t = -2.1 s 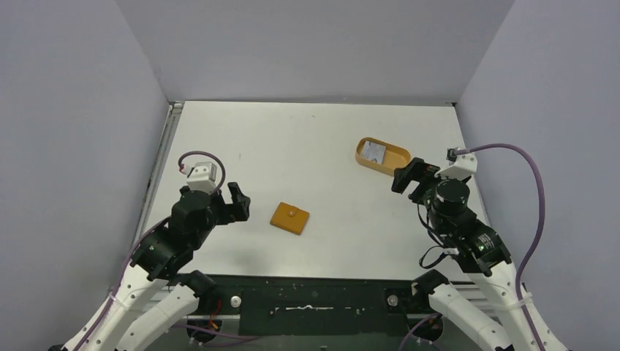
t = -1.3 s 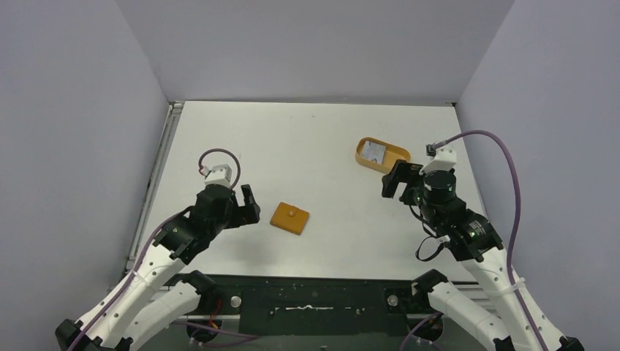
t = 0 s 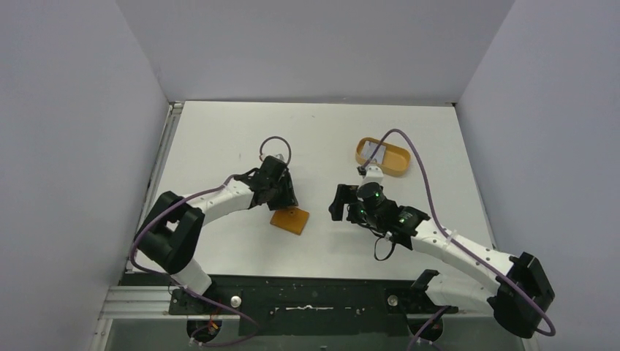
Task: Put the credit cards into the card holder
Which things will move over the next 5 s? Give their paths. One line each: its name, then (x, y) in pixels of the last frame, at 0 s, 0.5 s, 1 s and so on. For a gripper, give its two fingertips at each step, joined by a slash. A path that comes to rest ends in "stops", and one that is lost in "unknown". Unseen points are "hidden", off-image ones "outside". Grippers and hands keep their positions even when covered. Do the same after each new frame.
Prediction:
orange card holder: (290, 218) (292, 219) (303, 226) (313, 232) (314, 232) (315, 233) (315, 233) (315, 233) (316, 233) stops
robot's left gripper: (289, 206)/(297, 204) (273, 199)/(283, 195) (277, 210)/(286, 207) (309, 216)/(315, 215) (277, 210)/(300, 203) (283, 229)/(291, 225) (305, 221)/(305, 221) (311, 222)/(311, 222) stops
robot's right gripper: (330, 208)/(353, 208) (344, 218)/(367, 219) (350, 221)/(373, 221) (355, 223)/(378, 224) (343, 230)/(366, 228) (318, 228)/(332, 224) (314, 229)/(323, 226) (313, 230)/(322, 227) (317, 231)/(323, 229) (321, 229)/(322, 229) (326, 227)/(326, 227)

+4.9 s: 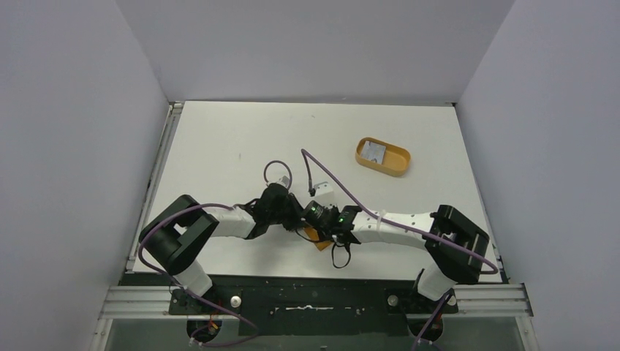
robot's right gripper: (325, 228)/(325, 228) (319, 223)/(330, 219) (321, 227)/(330, 223) (322, 227)/(332, 223) (322, 227)/(330, 224) (326, 225)/(329, 224) (328, 224)/(329, 223) (333, 220)/(333, 220) (332, 220)/(338, 218) (325, 226)/(334, 221) (328, 221)/(333, 219)

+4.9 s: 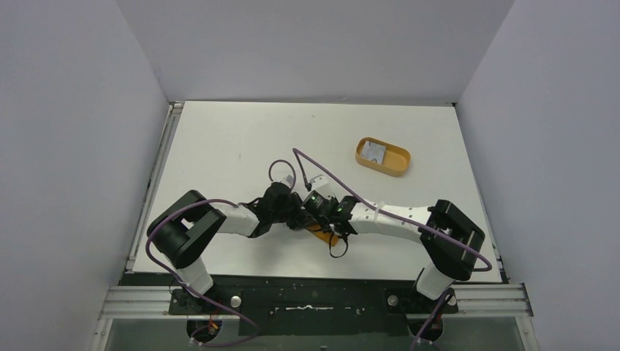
orange card holder: (327, 229) (327, 229) (327, 229) (328, 228) (329, 227) (331, 226) (335, 227) (340, 229) (334, 231) (326, 234) (333, 234)
robot's right gripper: (328, 221)/(332, 219) (324, 223)/(335, 218) (327, 224)/(332, 221) (330, 222)/(331, 222) (332, 220)/(332, 220) (339, 216)/(339, 216) (344, 215)/(344, 215) (348, 224)/(348, 224) (336, 223)/(336, 223) (333, 222)/(333, 222) (342, 223)/(342, 223)

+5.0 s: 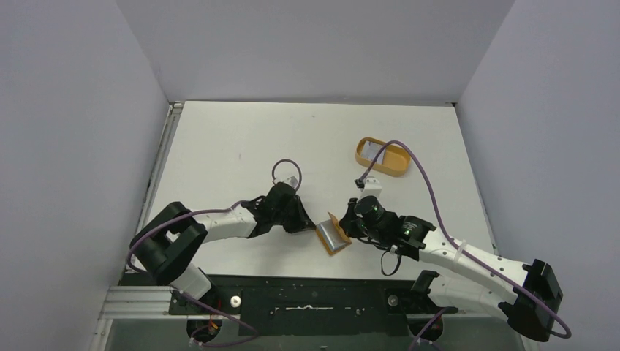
orange card holder: (333, 234) (341, 232) (338, 234) (336, 235) (336, 235) (336, 235) (341, 233) (343, 230) (342, 225) stops
robot's left gripper: (315, 227)/(315, 227) (317, 228)/(317, 228) (319, 226)/(319, 226) (319, 225)/(319, 225) (319, 225)/(319, 225) (319, 226)/(319, 226) (319, 226)/(319, 226) (315, 221)/(324, 219) stops
robot's right gripper: (341, 223)/(341, 223) (361, 225)/(361, 225) (369, 230)/(388, 232) (341, 216)/(369, 210) (322, 239)/(348, 226) (326, 240)/(350, 228) (344, 231)/(345, 231) (356, 232)/(357, 232) stops

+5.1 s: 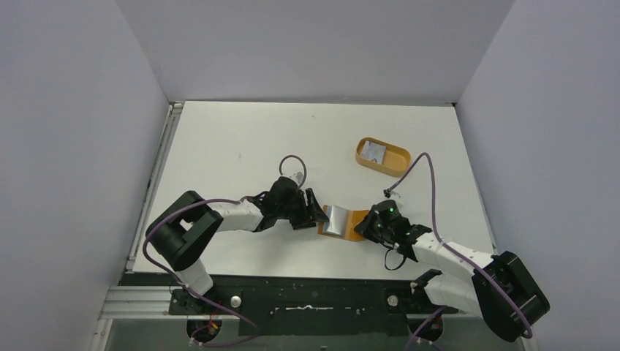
orange card holder: (343, 223) (346, 225) (350, 226) (352, 227) (352, 225) (353, 227) (343, 217) (334, 207) stops
robot's left gripper: (317, 224)/(328, 220) (314, 220)/(324, 217) (342, 211)/(346, 211) (342, 221)/(342, 221) (343, 220)/(343, 220) (338, 221)/(340, 220) (316, 213)/(329, 211) (315, 210)/(328, 208) stops
robot's right gripper: (357, 230)/(357, 230) (354, 225)/(361, 228) (357, 224)/(369, 229) (366, 234)/(379, 238) (357, 223)/(365, 224) (368, 237)/(370, 238) (356, 222)/(358, 223) (349, 216)/(351, 217) stops

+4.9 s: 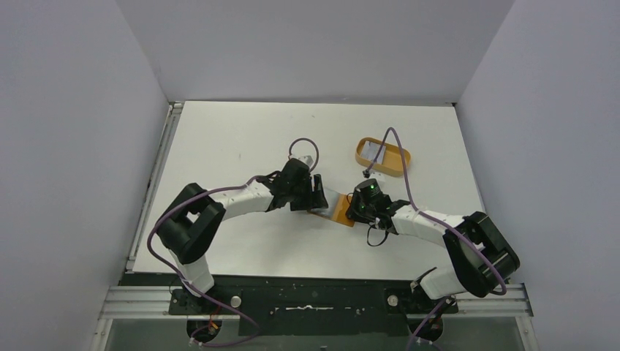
orange card holder: (333, 207) (333, 207) (335, 207) (348, 214) (354, 217) (354, 217) (341, 218) (320, 220) stops
robot's left gripper: (313, 207)/(327, 205) (326, 211)/(335, 210) (338, 208)/(340, 208) (337, 212)/(339, 211) (354, 212)/(358, 212) (357, 216)/(357, 216) (329, 216)/(329, 216) (323, 221)/(325, 221) (328, 221)/(343, 225) (341, 219)/(350, 220) (347, 217)/(351, 217)
robot's right gripper: (347, 215)/(350, 215) (347, 215)/(350, 215) (344, 213)/(351, 215) (355, 223)/(369, 227) (359, 224)/(371, 228) (361, 226)/(376, 231) (354, 222)/(375, 227) (349, 222)/(369, 226) (351, 228)/(371, 231) (354, 230)/(368, 232) (343, 230)/(348, 231)

